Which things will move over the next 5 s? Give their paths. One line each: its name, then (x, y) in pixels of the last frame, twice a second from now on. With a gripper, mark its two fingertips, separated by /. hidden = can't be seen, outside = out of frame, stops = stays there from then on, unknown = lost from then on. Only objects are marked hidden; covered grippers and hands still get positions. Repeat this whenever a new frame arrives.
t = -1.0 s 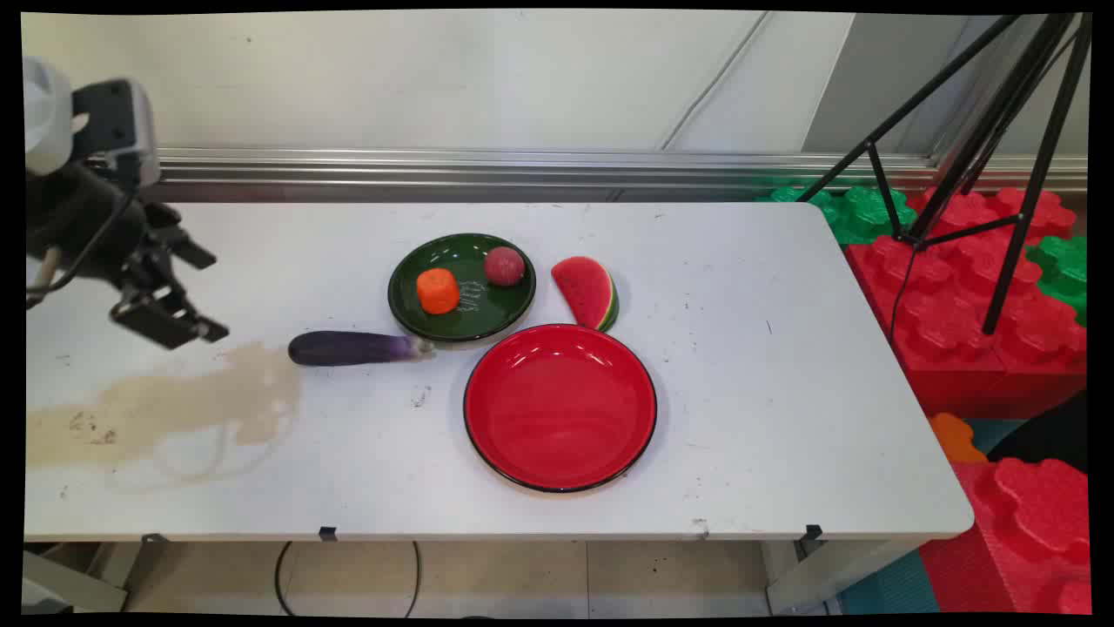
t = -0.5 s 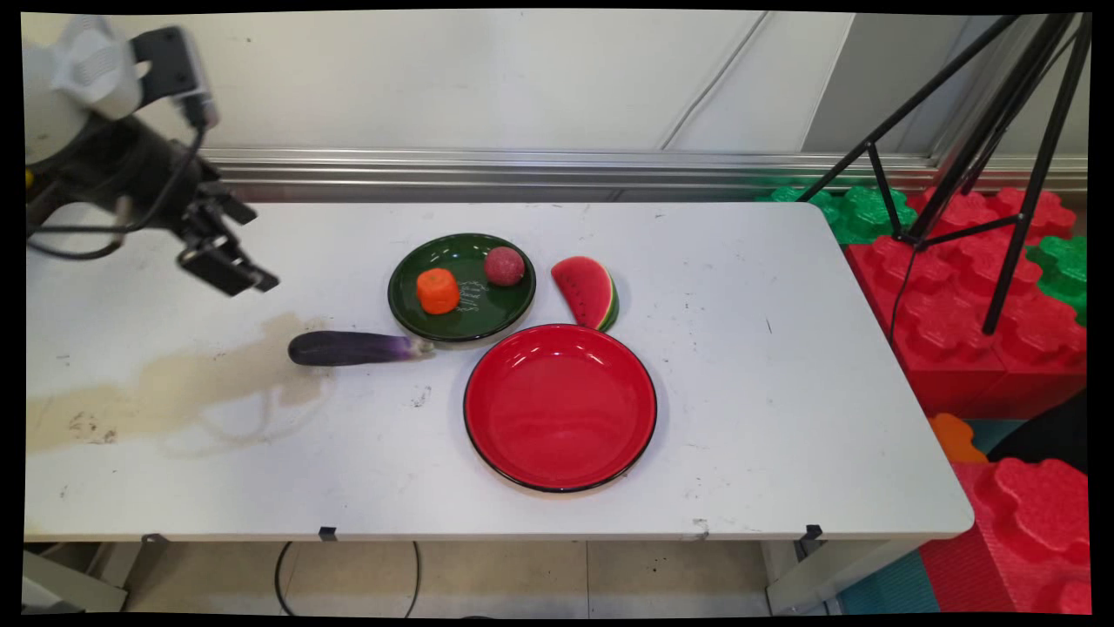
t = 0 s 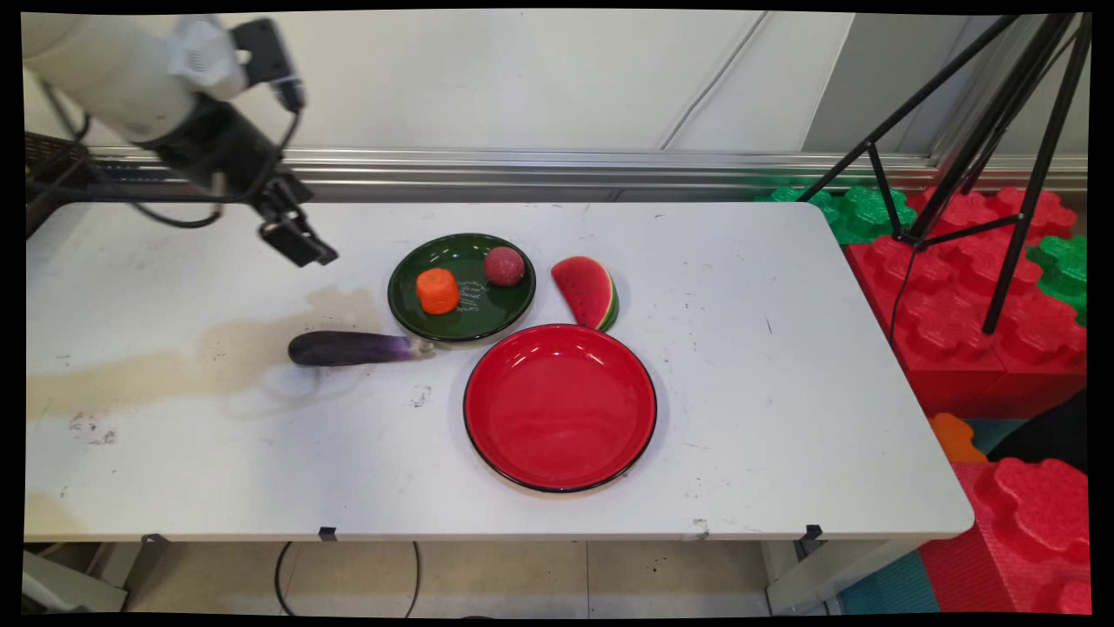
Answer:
orange carrot piece: (437, 291) (437, 291) (437, 291) (437, 291) (437, 291) (436, 278) (433, 241) (422, 208) (383, 220) (344, 257) (338, 307)
robot gripper: (332, 258)/(308, 195) (388, 261)/(367, 205) (422, 278)/(404, 228) (432, 295)/(418, 250) (442, 312)/(432, 272) (442, 297)/(431, 262) (439, 259)/(427, 225) (429, 227)/(417, 192) (387, 241)/(375, 204) (347, 280)/(335, 240) (342, 333)/(332, 289)

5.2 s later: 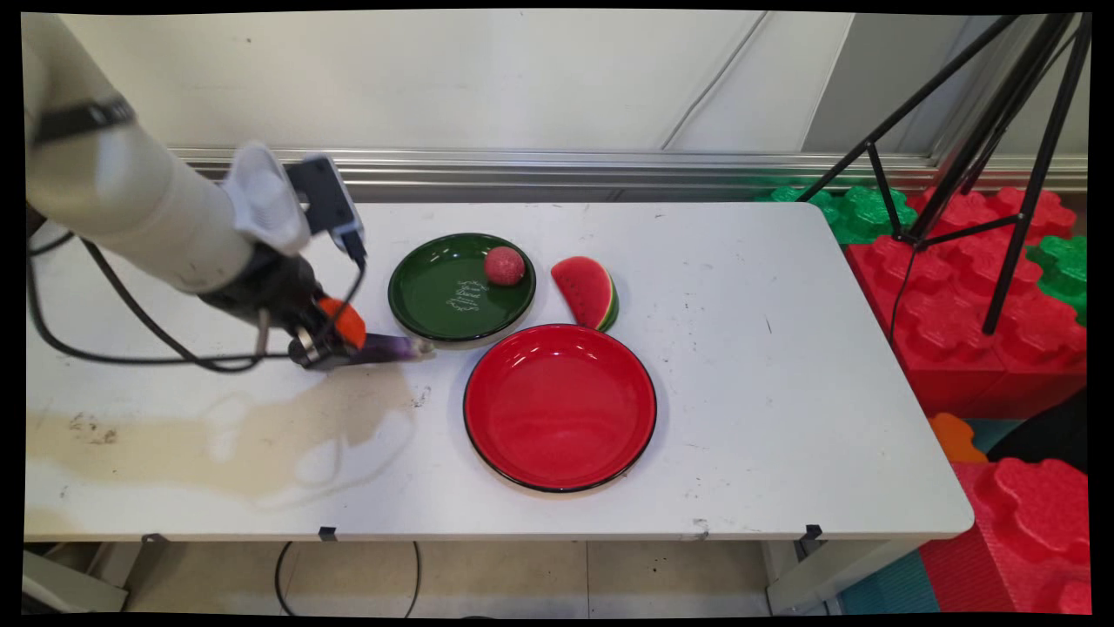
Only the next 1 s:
orange carrot piece: (336, 327) (363, 361) (390, 394)
robot gripper: (339, 354)/(331, 308) (366, 388)/(359, 343) (392, 421)/(386, 378)

